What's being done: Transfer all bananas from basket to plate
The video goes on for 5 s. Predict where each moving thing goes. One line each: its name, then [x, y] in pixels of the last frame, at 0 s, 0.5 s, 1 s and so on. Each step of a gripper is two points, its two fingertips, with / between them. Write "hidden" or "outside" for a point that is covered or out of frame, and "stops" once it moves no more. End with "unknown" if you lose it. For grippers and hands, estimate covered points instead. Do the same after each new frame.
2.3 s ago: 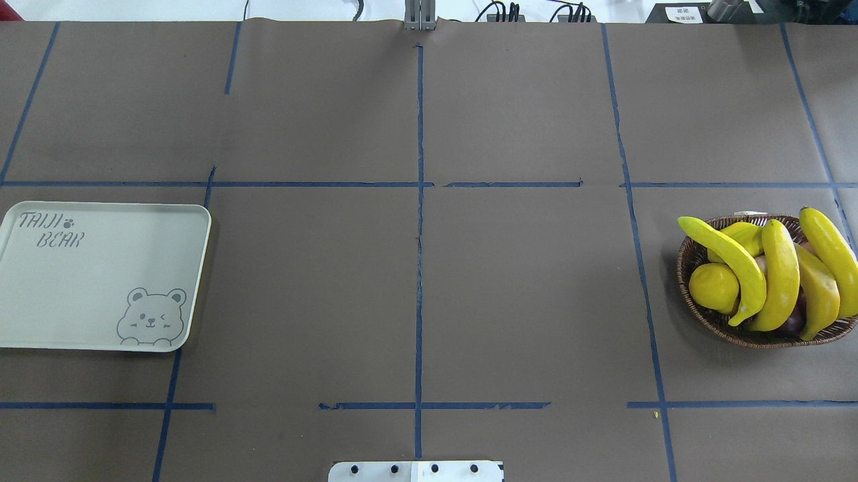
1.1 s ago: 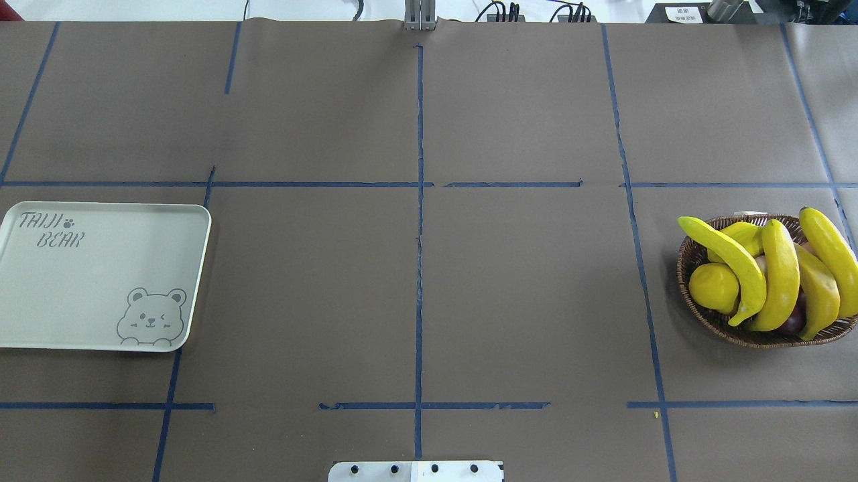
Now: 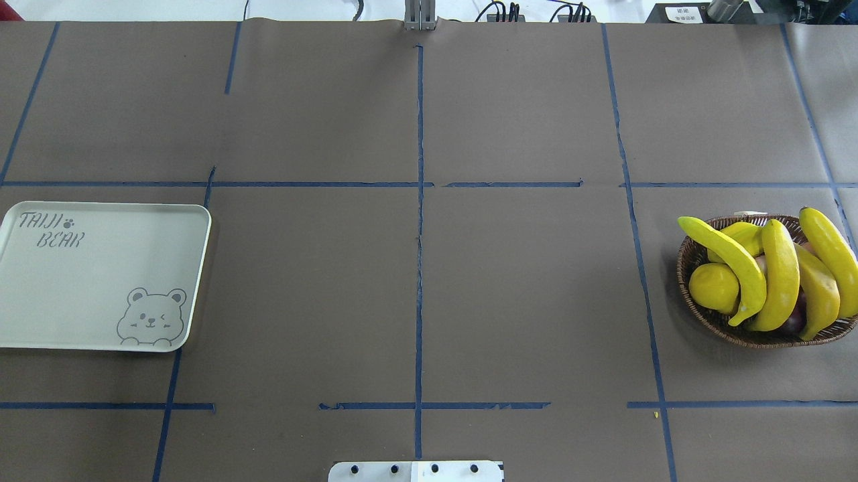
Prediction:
thick yellow banana: [835, 258] [835, 258] [835, 258] [835, 258] [835, 258] [835, 258] [835, 258] [840, 258] [845, 257] [853, 265] hidden
robot's right gripper: outside outside outside outside [842, 272]/outside [834, 275]/outside [834, 279]/outside [832, 281]/outside [837, 282]/[857, 281] outside outside

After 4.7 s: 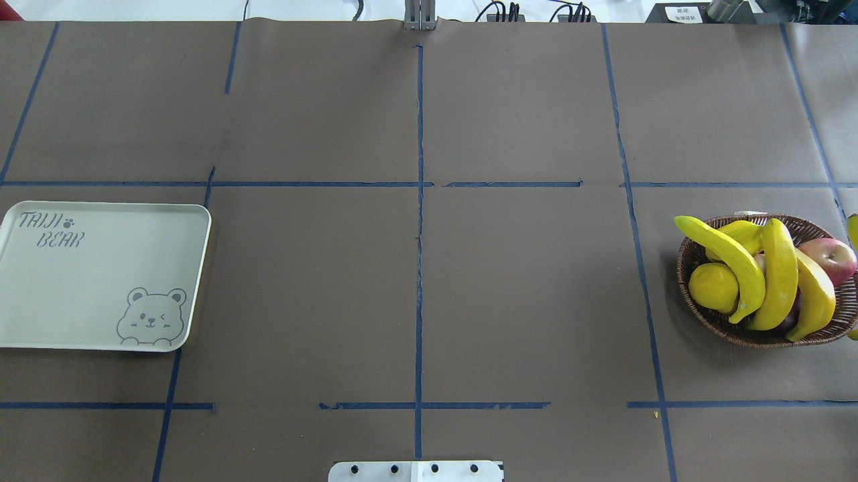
thick yellow banana: [857, 270] hidden hidden [824, 90] [637, 133] [509, 175] [444, 202] [417, 217] [410, 221] stops
robot's left gripper: outside outside outside outside outside outside/[25, 124] [137, 127]/[175, 106] [261, 136]/[298, 100] [341, 190]/[380, 154] [384, 209]/[424, 175] [393, 209]/[430, 178]
robot's right gripper: outside outside outside [831, 114]/[857, 110] [611, 155]/[636, 154] [483, 206]/[509, 208] [423, 230]/[450, 232] [398, 246]/[426, 248] [393, 250]/[421, 251] stops

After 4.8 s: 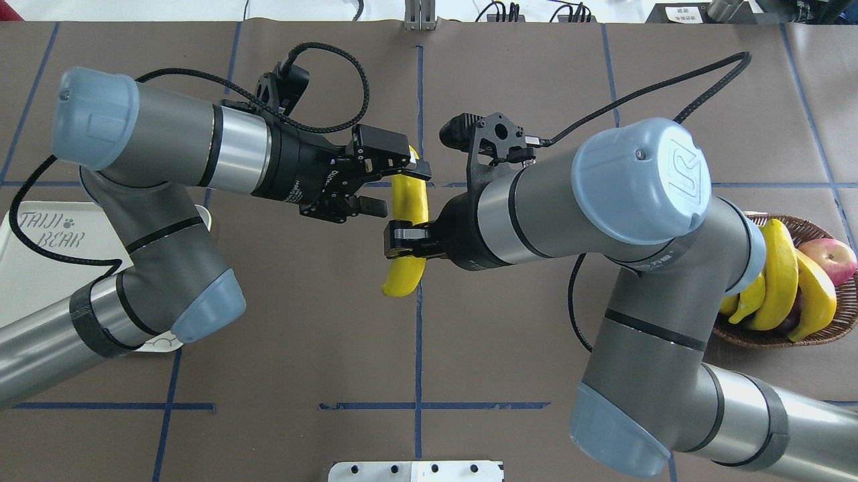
thick yellow banana: [406, 221] [406, 221] [402, 225] [395, 219] [332, 198] [228, 215] [120, 241] [54, 256] [31, 264] stops
robot's left gripper: [389, 208]/[428, 175] [398, 213]/[433, 184] [406, 211]/[424, 197] [400, 207]/[418, 193] [337, 173]/[355, 159] [231, 170]/[253, 163] [115, 224]/[139, 218] [46, 236]/[71, 229] [23, 245]/[49, 239] [9, 250]/[51, 242] [0, 231]/[60, 219]
robot's right gripper: [390, 250]/[418, 251] [388, 251]/[417, 252] [382, 250]/[423, 251] [376, 248]/[440, 251] [416, 236]/[479, 241] [478, 201]/[537, 210] [502, 195]/[560, 205] [508, 197]/[566, 207] [509, 197]/[566, 208] [510, 197]/[567, 207] [542, 188]/[599, 200]

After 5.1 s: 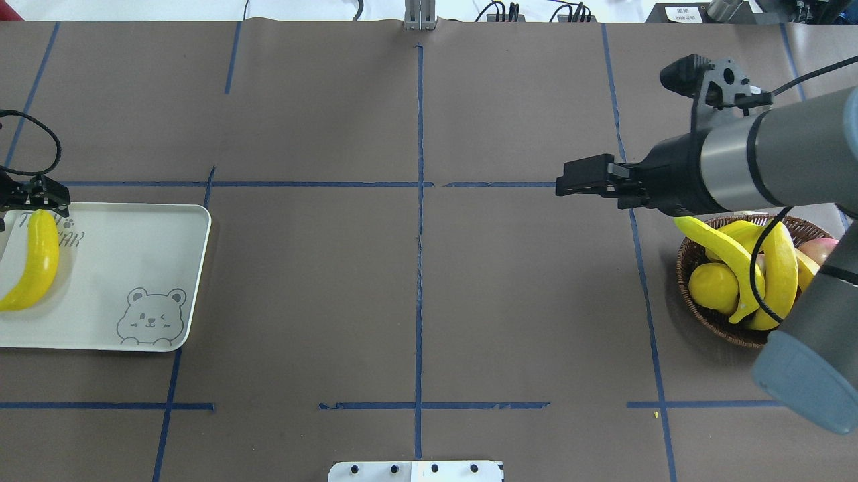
slender curved yellow banana: [732, 264] [732, 264] [732, 264] [732, 264] [731, 263] [727, 260] [723, 258] [715, 250] [690, 225] [665, 199] [601, 204]
robot's left gripper: [2, 225]/[62, 213] [20, 209]/[79, 197] [37, 202]/[95, 188] [40, 200]/[97, 187] [39, 200]/[97, 187] [39, 200]/[97, 187] [39, 201]/[97, 187] [39, 200]/[97, 187] [42, 200]/[99, 187] [99, 180]/[153, 168] [203, 179]/[253, 159]
robot's right gripper: [561, 188]/[618, 199] [677, 199]/[734, 202] [695, 231]/[747, 224] [700, 248]/[747, 238] [708, 256]/[755, 245] [712, 260]/[757, 251] [710, 263]/[747, 254] [712, 265]/[730, 261] [723, 248]/[741, 245] [685, 211]/[703, 207] [580, 205]/[602, 203]

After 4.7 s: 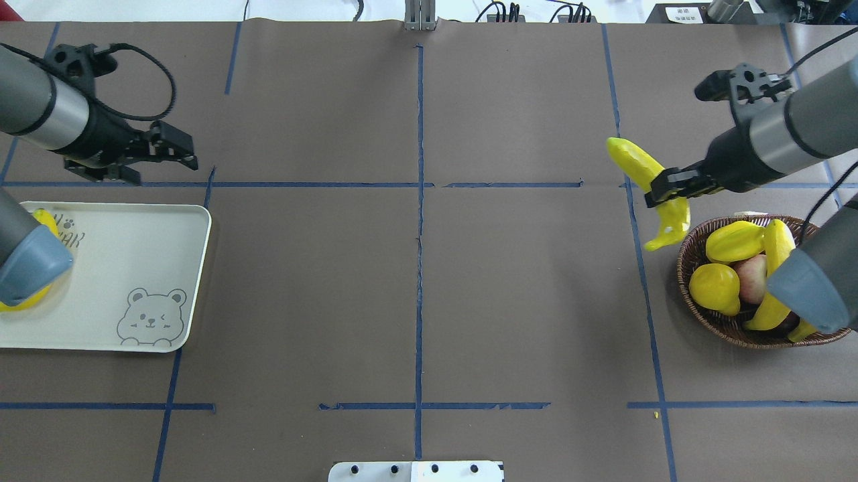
slender curved yellow banana: [657, 190] [573, 211] [489, 232] [435, 250] [427, 256] [423, 261] [421, 267] [421, 269] [419, 269] [414, 264] [327, 254]
robot's left gripper: [137, 179]/[190, 165] [225, 178]/[273, 155] [284, 194]/[326, 163] [329, 208]/[368, 174] [383, 236]/[421, 201] [396, 239]/[433, 207] [405, 237]/[438, 208] [417, 233]/[435, 217] [415, 234]/[433, 218] [408, 230]/[425, 215] [334, 218]/[351, 204]
robot's right gripper: [650, 202]/[669, 200] [549, 214]/[572, 212] [463, 243]/[488, 241] [431, 257]/[456, 256] [422, 261]/[448, 259] [417, 264]/[443, 262] [413, 269]/[439, 267] [413, 270]/[439, 268] [399, 272]/[452, 268] [394, 274]/[463, 268] [428, 275]/[496, 269]

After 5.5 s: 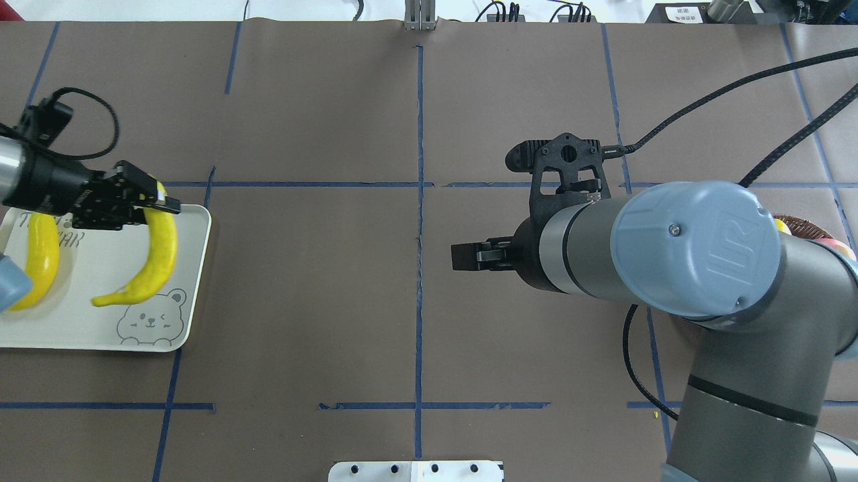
slender curved yellow banana: [150, 250] [65, 259] [42, 270] [49, 264] [60, 265] [79, 263] stops
robot's left gripper: [164, 220]/[178, 208] [78, 234]/[90, 225] [56, 248]/[68, 240] [63, 241]/[76, 233] [57, 242]/[75, 232] [39, 238]/[67, 222] [32, 205]/[56, 185] [77, 146]/[102, 119] [141, 148]/[167, 117] [185, 158]/[213, 129] [190, 160]/[219, 130]
robot's right gripper: [467, 255]/[533, 249] [483, 247]/[548, 241] [486, 247]/[551, 241] [487, 248]/[551, 242] [487, 248]/[551, 242] [493, 248]/[556, 242] [544, 238]/[605, 228] [624, 240]/[680, 230] [715, 259]/[775, 259] [744, 268]/[806, 273] [747, 274]/[809, 280]

